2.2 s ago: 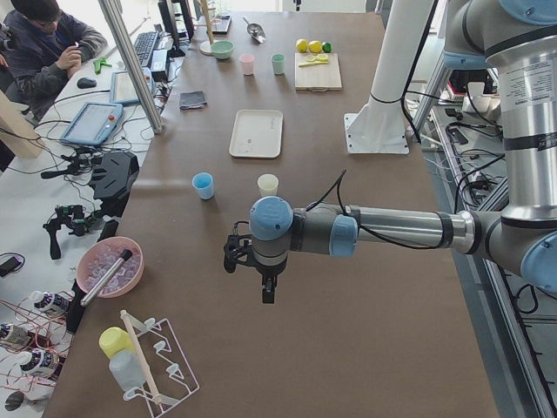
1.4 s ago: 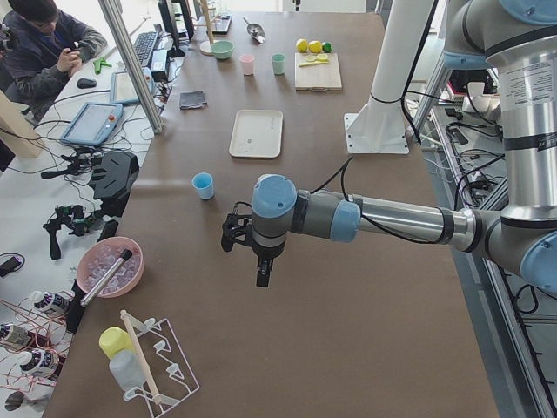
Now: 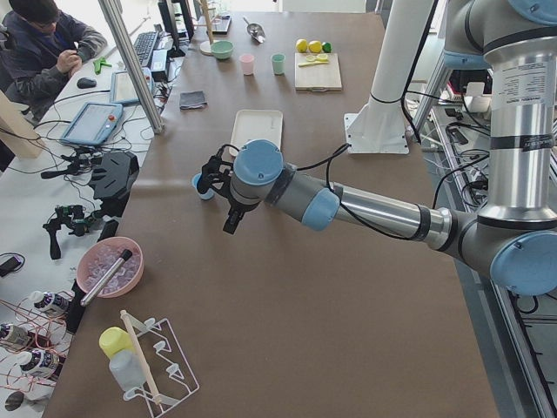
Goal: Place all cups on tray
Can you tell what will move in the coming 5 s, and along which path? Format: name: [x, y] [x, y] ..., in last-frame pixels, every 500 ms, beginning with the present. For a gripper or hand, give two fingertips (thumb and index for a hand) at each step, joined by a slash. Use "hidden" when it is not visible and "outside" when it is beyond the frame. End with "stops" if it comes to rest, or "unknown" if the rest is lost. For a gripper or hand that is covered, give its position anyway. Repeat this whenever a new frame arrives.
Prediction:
cream cup: hidden [268, 186] [268, 186] [268, 186] [268, 183] [267, 177] [264, 159] [262, 142] stops
robot's left gripper: [232, 223]/[246, 194] [245, 207]/[252, 180] [260, 202]/[264, 180] [263, 200]/[266, 179] [261, 201]/[263, 186] [266, 191]/[266, 191] [260, 164]/[260, 164] [259, 143]/[260, 143] [262, 143]/[262, 143] [258, 142]/[260, 135] [243, 152]/[251, 136]
robot's right gripper: [274, 4]/outside [268, 18]/[268, 12] [267, 26]/[268, 19] [267, 27]/[268, 20] [267, 27]/[268, 20] [267, 27]/[268, 20] [267, 27]/[268, 20] [268, 28]/[269, 21] [268, 29]/[269, 22] [266, 31]/[267, 23] [249, 38]/[251, 31]

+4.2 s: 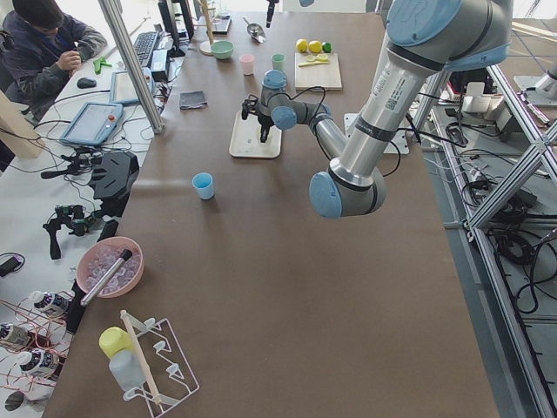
pink cup: [247, 64] [247, 64] [247, 64] [246, 65] [242, 67] [238, 70] hidden hidden hidden hidden [247, 111]
robot's left gripper: [262, 143]/[263, 142] [251, 141]/[254, 129] [237, 170]/[248, 154] [235, 184]/[246, 167] [234, 185]/[246, 168] [232, 188]/[244, 171] [231, 190]/[243, 172] [231, 189]/[243, 172] [231, 189]/[243, 172] [221, 190]/[232, 173] [196, 190]/[205, 172]
robot's right gripper: [268, 29]/[269, 22] [259, 33]/[260, 26] [245, 46]/[246, 38] [248, 60]/[249, 53] [250, 63]/[250, 60] [242, 63]/[242, 63] [239, 82]/[240, 82] [249, 103]/[249, 103] [246, 107]/[250, 102] [242, 82]/[249, 73] [255, 49]/[259, 41]

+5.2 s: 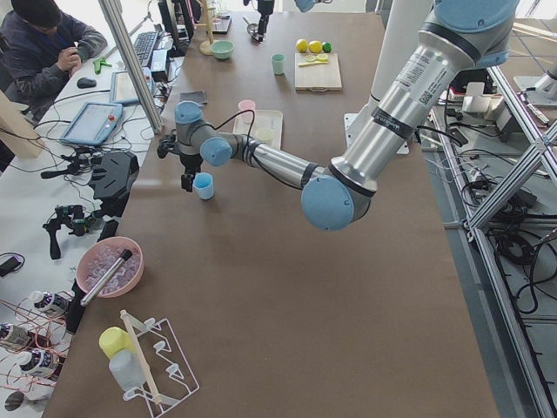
blue cup: [203, 185] [203, 186] [203, 186] [206, 179] [216, 151] [228, 143] [240, 138] hidden hidden hidden hidden
robot's left gripper: [190, 191]/[198, 174] [190, 197]/[198, 180] [199, 200]/[206, 187] [202, 185]/[202, 185] [219, 154]/[219, 153] [236, 143]/[236, 142] [238, 146]/[240, 140] [220, 151]/[228, 135] [211, 171]/[223, 153] stops
robot's right gripper: [260, 43]/[264, 35] [266, 38]/[268, 30] [267, 38]/[269, 30] [268, 38]/[270, 30] [272, 35]/[273, 26] [275, 36]/[274, 28] [275, 37]/[274, 29] [274, 38]/[275, 30] [276, 48]/[276, 40] [278, 61]/[278, 53] [279, 62]/[279, 61]

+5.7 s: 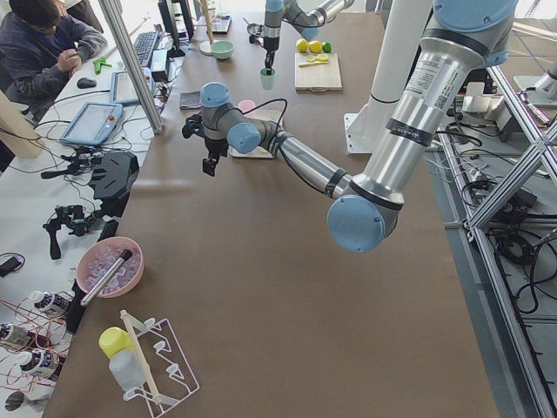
green cup: [267, 78] [268, 101] [267, 106] [266, 111] [266, 115] stops
seated person's left hand: [73, 50]/[78, 55] [73, 50]/[78, 55] [57, 55]/[63, 60] [39, 60]/[46, 65] [21, 65]/[29, 71] [10, 69]/[17, 78] [4, 74]/[11, 85] [3, 77]/[11, 89] stops
seated person's right hand: [77, 59]/[71, 69] [77, 59]/[71, 69] [63, 66]/[61, 77] [47, 74]/[49, 85] [32, 81]/[37, 94] [18, 84]/[23, 97] outside outside outside outside outside
robot's left gripper: [212, 175]/[224, 158] [212, 176]/[224, 158] [213, 176]/[225, 158] [212, 180]/[224, 162] [210, 217]/[223, 197] [232, 271]/[245, 245] [254, 305]/[262, 274] [261, 312]/[267, 280] stops
robot's right gripper: [269, 77]/[269, 76] [269, 104]/[270, 104] [266, 110]/[268, 108] [253, 88]/[259, 79] [255, 43]/[256, 34] [272, 15]/[270, 7] [292, 11]/[290, 4] stops

